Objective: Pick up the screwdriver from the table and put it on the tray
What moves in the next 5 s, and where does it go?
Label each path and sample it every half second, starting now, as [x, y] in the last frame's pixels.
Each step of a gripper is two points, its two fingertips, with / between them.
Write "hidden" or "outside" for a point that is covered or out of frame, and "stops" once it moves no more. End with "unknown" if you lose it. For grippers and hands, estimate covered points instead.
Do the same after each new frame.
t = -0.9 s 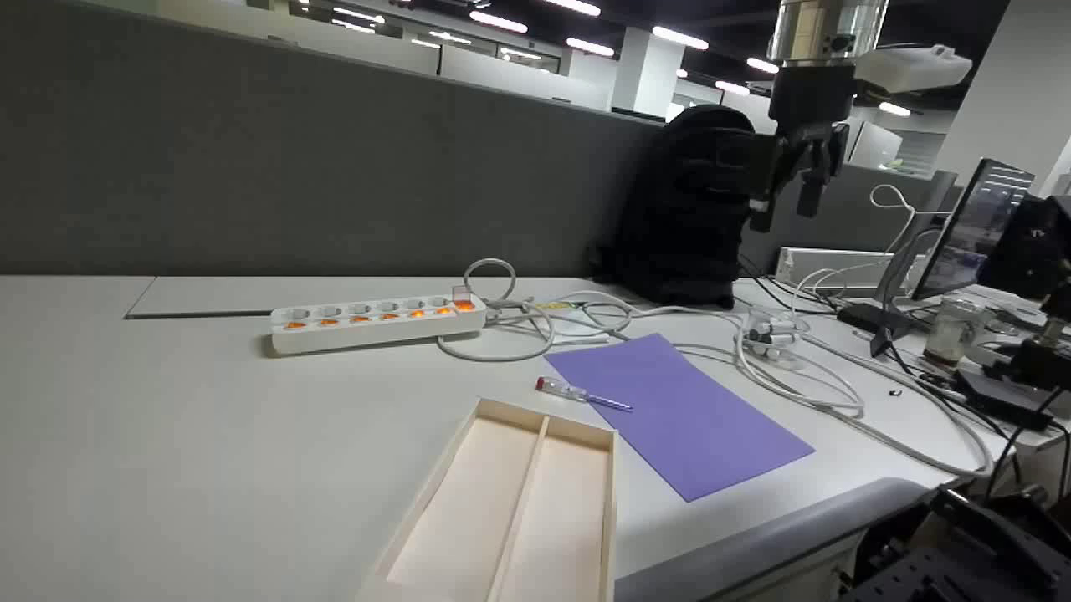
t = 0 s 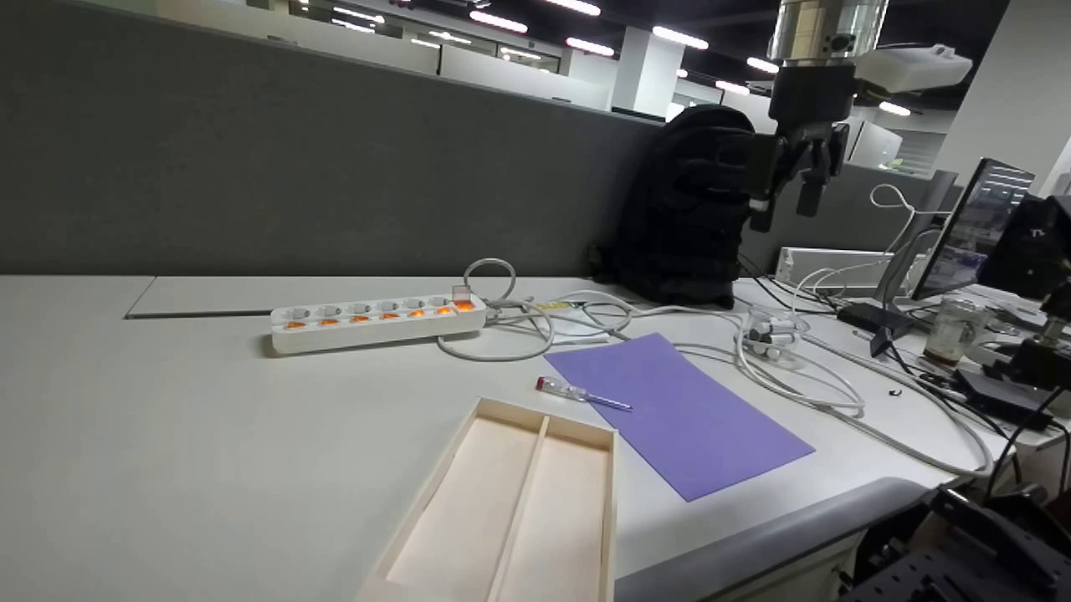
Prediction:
gripper: [802, 213]/[761, 228] [794, 216]/[761, 234] [743, 241]/[731, 264] [676, 280]/[676, 310] [657, 295]/[656, 325] [656, 296]/[655, 326] [594, 325]/[594, 360] [560, 342]/[556, 381] [573, 361]/[563, 397] [565, 372]/[553, 404] [571, 373]/[562, 394]

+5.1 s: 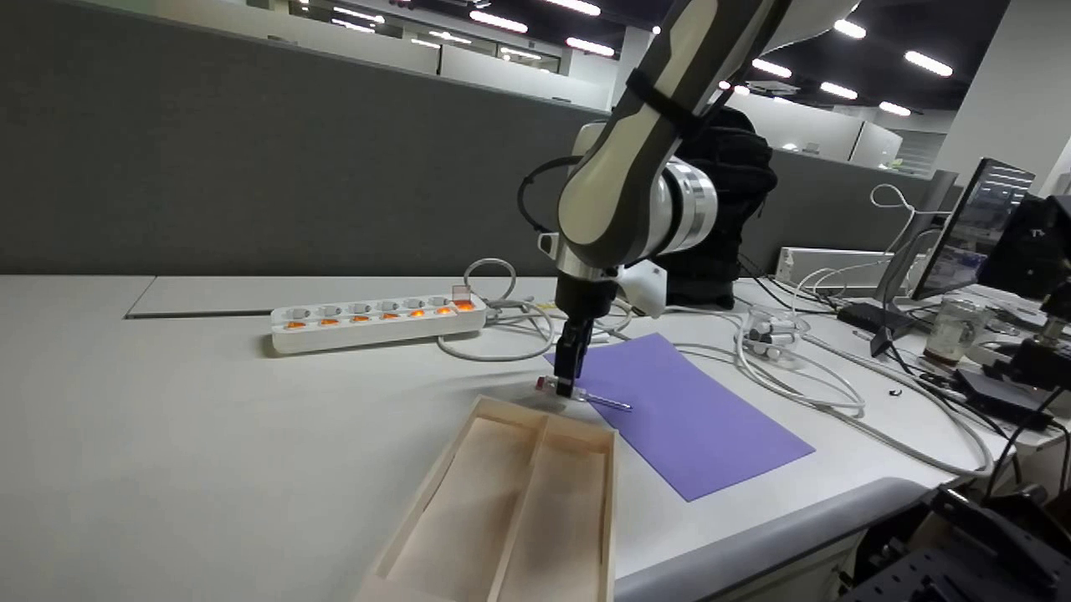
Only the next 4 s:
clear screwdriver with red cap: [579, 395] [577, 392] [555, 376] [532, 359] [511, 381] [513, 404] [515, 426] [508, 420] [507, 417]
gripper: [572, 375]/[564, 394] [572, 385]/[569, 392] [558, 376]/[556, 383] [523, 353]/[525, 362] [497, 379]/[501, 389] [495, 403]/[500, 414] [504, 422]/[509, 432] [494, 414]/[502, 429] [487, 387]/[507, 425]

